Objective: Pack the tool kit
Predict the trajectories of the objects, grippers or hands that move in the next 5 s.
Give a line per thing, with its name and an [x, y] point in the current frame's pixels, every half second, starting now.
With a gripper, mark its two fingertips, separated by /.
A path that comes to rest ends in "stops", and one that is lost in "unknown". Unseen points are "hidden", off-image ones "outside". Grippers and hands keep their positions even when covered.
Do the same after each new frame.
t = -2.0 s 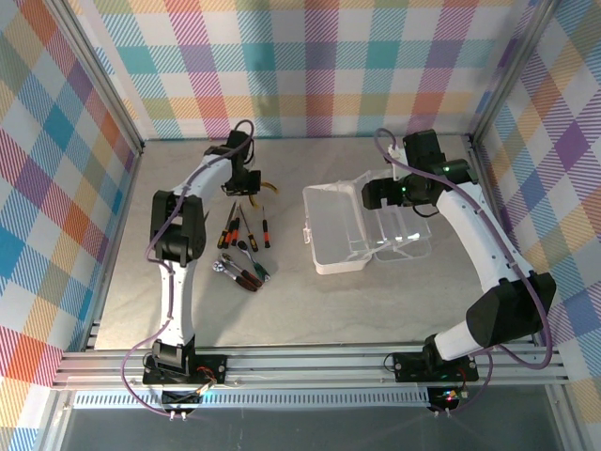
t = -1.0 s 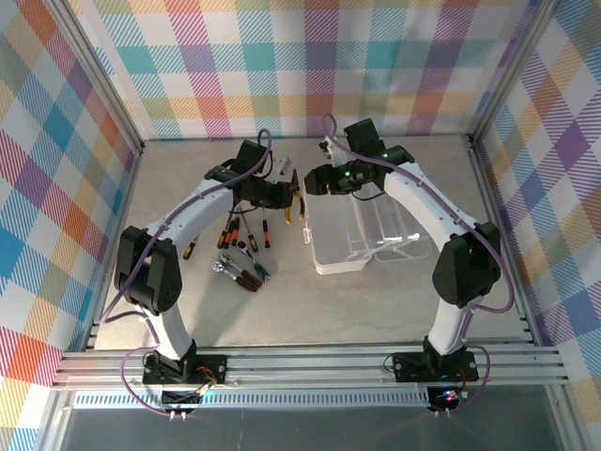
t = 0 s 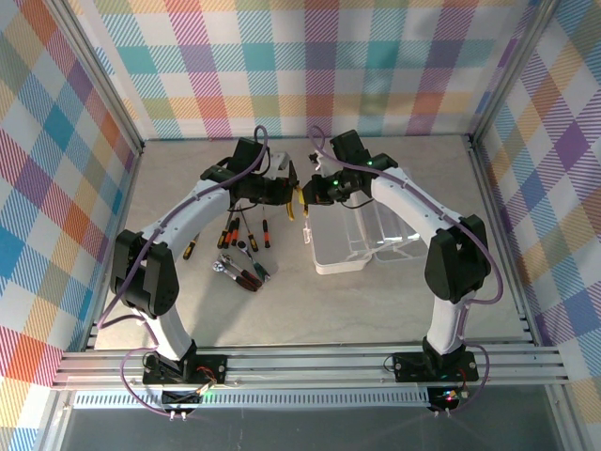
yellow-handled pliers: [296, 193] [322, 193] [325, 212] [329, 246] stops
robot's left gripper: [291, 196]/[292, 196] [243, 195]/[272, 193] [216, 221]/[248, 216] [215, 221]/[247, 217] [211, 227]/[243, 223] [205, 270]/[235, 257] [213, 271]/[230, 261] [216, 268]/[228, 260] [204, 270]/[219, 260] [208, 276]/[223, 267] [210, 276]/[217, 272]
robot's right gripper: [302, 201]/[303, 201] [333, 198]/[334, 198] [341, 219]/[342, 219] [334, 217]/[335, 217] [311, 214]/[335, 204] [307, 216]/[333, 205] [308, 221]/[334, 210] stops

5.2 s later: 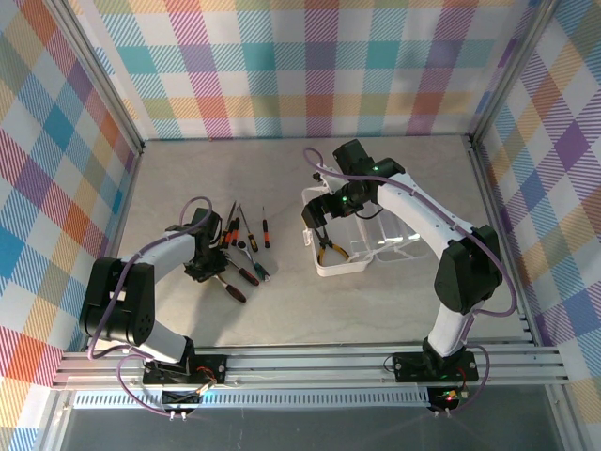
ratchet with dark red rounded handle: [226, 286] [221, 284] [219, 284] [219, 284] [218, 284] [220, 283] [245, 244] [265, 220] [274, 213] [295, 206] [329, 197]
robot's left gripper: [210, 275]/[217, 272] [220, 243]/[220, 243] [212, 256]/[221, 253] [211, 268]/[227, 264] [214, 269]/[223, 267] [216, 268]/[223, 266] [232, 228]/[239, 226] [267, 197]/[273, 195] [271, 193]/[276, 191] [272, 191]/[277, 189] [223, 193]/[253, 182]
robot's right gripper: [308, 222]/[333, 211] [307, 222]/[332, 210] [307, 221]/[332, 210] [307, 221]/[332, 210] [307, 222]/[332, 211] [307, 222]/[332, 211] [305, 222]/[329, 211] [282, 230]/[300, 223] [267, 228]/[281, 224] [276, 225]/[277, 225] [319, 212]/[322, 212]

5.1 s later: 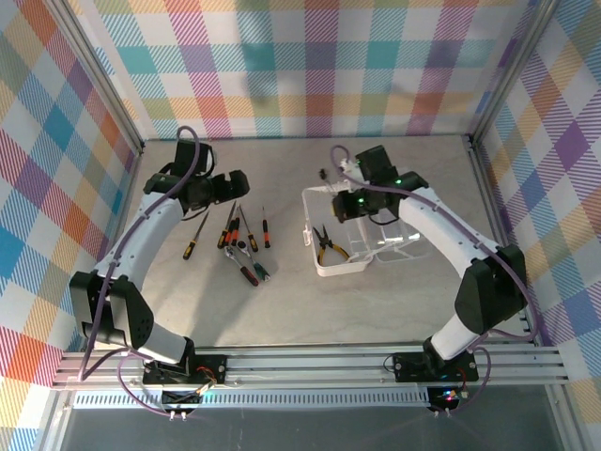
ratchet with dark red rounded handle: [333, 195] [352, 208] [353, 215] [354, 218] stops
yellow and black screwdriver: [195, 237] [195, 237] [195, 237] [195, 237] [195, 237] [195, 237] [197, 237] [200, 233] [201, 227] [210, 218] [262, 200]
robot's left gripper: [212, 197]/[243, 187] [205, 224]/[237, 217] [205, 225]/[238, 218] [206, 226]/[238, 219] [197, 227]/[230, 220] [182, 234]/[210, 228] [189, 241]/[203, 237] [198, 238]/[201, 238] [199, 238]/[199, 238] [204, 218]/[204, 218] [265, 199]/[265, 199]
robot's right gripper: [334, 210]/[336, 210] [353, 225]/[356, 224] [354, 228]/[357, 227] [351, 228]/[361, 227] [342, 223]/[369, 218] [339, 218]/[370, 211] [338, 214]/[370, 207] [338, 214]/[370, 207] [338, 213]/[369, 206] [337, 214]/[368, 206] [296, 223]/[320, 211]

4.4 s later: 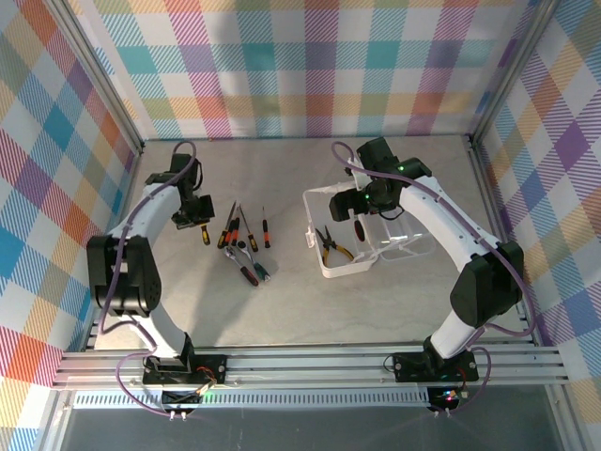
yellow and black screwdriver: [203, 221] [255, 203] [283, 192] [294, 187] [305, 181] [370, 191] [381, 200] [385, 206] [389, 209] stops
robot's left gripper: [202, 222]/[202, 222] [256, 201]/[256, 201] [288, 192]/[288, 192] [292, 189]/[293, 189] [265, 194]/[286, 187] [210, 212]/[242, 204] [211, 221]/[242, 213] [213, 223]/[244, 215] [213, 223]/[244, 215] [234, 232]/[264, 230] [256, 225]/[274, 225]
robot's right gripper: [338, 213]/[369, 206] [302, 222]/[328, 210] [284, 216]/[302, 208] [287, 211]/[294, 209] [308, 206]/[310, 205] [379, 214]/[382, 214] [385, 221]/[388, 220] [386, 224]/[392, 223] [385, 227]/[403, 224] [370, 212]/[404, 205] [362, 214]/[395, 207]

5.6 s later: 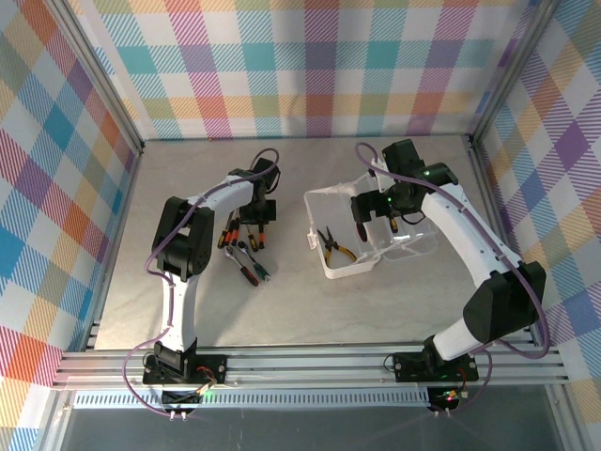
small red and black screwdriver: [261, 230] [283, 212] [304, 194] [316, 186] [319, 186] [397, 188] [421, 198] [414, 204] [419, 209] stops
robot's left gripper: [262, 223]/[263, 223] [277, 216]/[277, 216] [309, 181]/[309, 181] [317, 176]/[317, 176] [317, 177]/[317, 176] [239, 188]/[268, 181] [215, 215]/[247, 211] [215, 217]/[248, 213] [216, 217]/[248, 213] [217, 231]/[248, 227] [215, 258]/[238, 249]
robot's right gripper: [360, 214]/[392, 207] [350, 211]/[380, 204] [319, 205]/[340, 200] [309, 197]/[321, 195] [313, 194]/[315, 194] [395, 190]/[397, 190] [420, 205]/[422, 205] [411, 209]/[415, 209] [407, 210]/[420, 208] [370, 203]/[403, 195] [362, 207]/[394, 200]

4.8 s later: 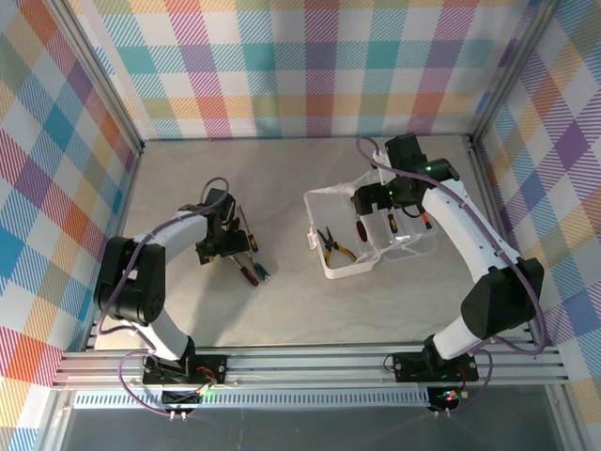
ratchet with red and black handle: [241, 267] [241, 267] [239, 265] [236, 263] [270, 230] [291, 217] [296, 215] [328, 214] [368, 214] [369, 218] [370, 219]
robot's left gripper: [215, 258]/[241, 250] [217, 257]/[232, 249] [225, 251]/[227, 249] [225, 238]/[227, 237] [266, 198]/[269, 197] [287, 184]/[289, 183] [288, 184]/[290, 183] [237, 183]/[267, 174] [217, 218]/[248, 209] stops
robot's right gripper: [362, 205]/[395, 197] [361, 209]/[393, 202] [361, 210]/[393, 202] [359, 210]/[390, 203] [323, 216]/[350, 204] [286, 229]/[305, 221] [293, 219]/[293, 218] [326, 212]/[328, 211] [371, 217]/[373, 217] [367, 221]/[373, 219] [354, 219]/[375, 212]

